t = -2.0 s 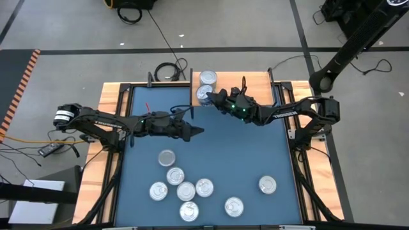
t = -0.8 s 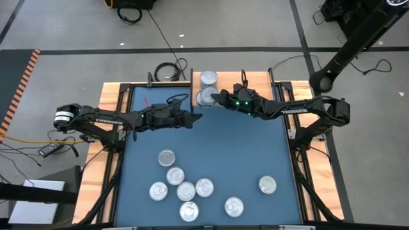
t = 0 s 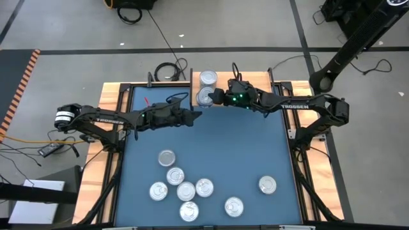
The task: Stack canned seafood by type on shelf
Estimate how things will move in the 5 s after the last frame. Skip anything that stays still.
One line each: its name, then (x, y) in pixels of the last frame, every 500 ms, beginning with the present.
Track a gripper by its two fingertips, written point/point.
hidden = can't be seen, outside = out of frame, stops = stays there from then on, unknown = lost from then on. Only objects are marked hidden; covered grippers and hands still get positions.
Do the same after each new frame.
robot's left gripper: (202, 112)/(202, 113) (200, 109)/(201, 109) (200, 105)/(200, 105) (200, 103)/(200, 104) (200, 103)/(200, 103) (199, 102)/(200, 102) (200, 101)/(201, 101) (202, 115)/(203, 115) (206, 115)/(206, 115) stops

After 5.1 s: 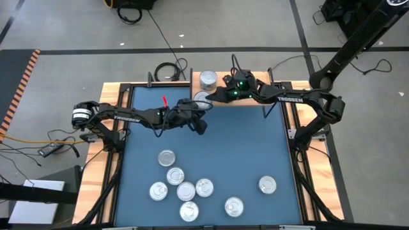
silver pull-tab can: (203, 100) (207, 97) (208, 98) (208, 98) (208, 98) (208, 97) (208, 95) (207, 94) stops
robot's left gripper: (205, 112)/(205, 112) (205, 111)/(205, 111) (205, 110)/(205, 111) (199, 112)/(199, 112) (190, 112)/(190, 112) (190, 112)/(190, 112) (190, 112)/(190, 112) (190, 113)/(190, 113) (185, 137)/(185, 137) (170, 163)/(170, 163) (175, 179)/(175, 179)
robot's right gripper: (206, 98)/(210, 99) (211, 96)/(215, 96) (214, 96)/(219, 96) (226, 106)/(228, 102) (213, 123)/(214, 119) (209, 113)/(209, 113) (212, 105)/(212, 105) (212, 101)/(212, 101) (232, 120)/(232, 120) (218, 153)/(218, 153) (211, 177)/(211, 177)

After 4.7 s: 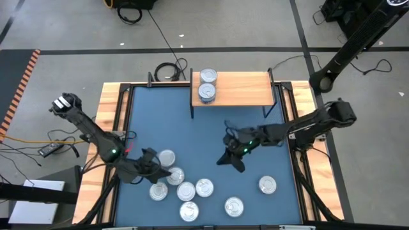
silver pull-tab can: (204, 187) (204, 187) (204, 184) (206, 167) (208, 149) stops
robot's left gripper: (172, 174)/(172, 174) (176, 180)/(176, 180) (176, 180)/(176, 180) (182, 164)/(182, 164) (196, 146)/(196, 146) (204, 144)/(204, 144) (202, 149)/(202, 149) stops
robot's right gripper: (217, 164)/(217, 164) (209, 184)/(209, 184) (205, 182)/(205, 182) (206, 156)/(206, 156) (219, 142)/(219, 142) (227, 143)/(227, 143) (227, 143)/(227, 143) (225, 144)/(225, 144) stops

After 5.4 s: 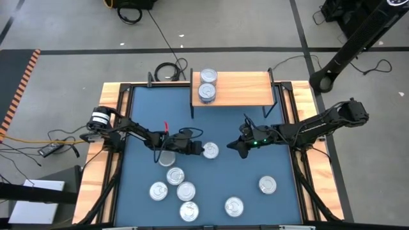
robot's right gripper: (227, 146)/(227, 146) (228, 148)/(228, 148) (228, 149)/(231, 146) (220, 152)/(224, 150) (220, 151)/(223, 150) (218, 149)/(222, 148) (218, 148)/(223, 147) (218, 147)/(222, 146) (216, 147)/(221, 146) (213, 151)/(218, 149) (210, 151)/(215, 149)

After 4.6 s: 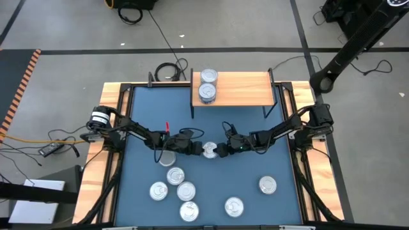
silver pull-tab can: (210, 150) (209, 149) (210, 143) (211, 137) (212, 131) (226, 103) (227, 96) (226, 95) (224, 95) (227, 97) (228, 100)
robot's left gripper: (201, 152)/(201, 152) (201, 151)/(201, 151) (201, 152)/(201, 152) (196, 145)/(197, 146) (191, 139)/(191, 139) (191, 138)/(191, 139) (191, 138)/(191, 138) (190, 139)/(191, 139) (192, 138)/(192, 138) stops
robot's right gripper: (213, 151)/(218, 149) (210, 150)/(215, 149) (211, 152)/(214, 151) (209, 153)/(212, 153) (217, 130)/(219, 131) (231, 106)/(231, 108) (233, 98)/(234, 100) (231, 97)/(233, 99) (227, 95)/(230, 98) (233, 94)/(237, 95) (234, 92)/(238, 94)

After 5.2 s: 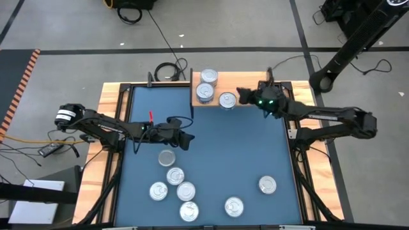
robot's right gripper: (237, 88)/(241, 89) (229, 109)/(230, 108) (230, 108)/(231, 108) (229, 105)/(229, 105) (230, 90)/(230, 90) (225, 74)/(225, 74) (221, 78)/(221, 78) (218, 79)/(218, 79) (216, 78)/(216, 78) (215, 77)/(215, 77) (233, 88)/(233, 88)

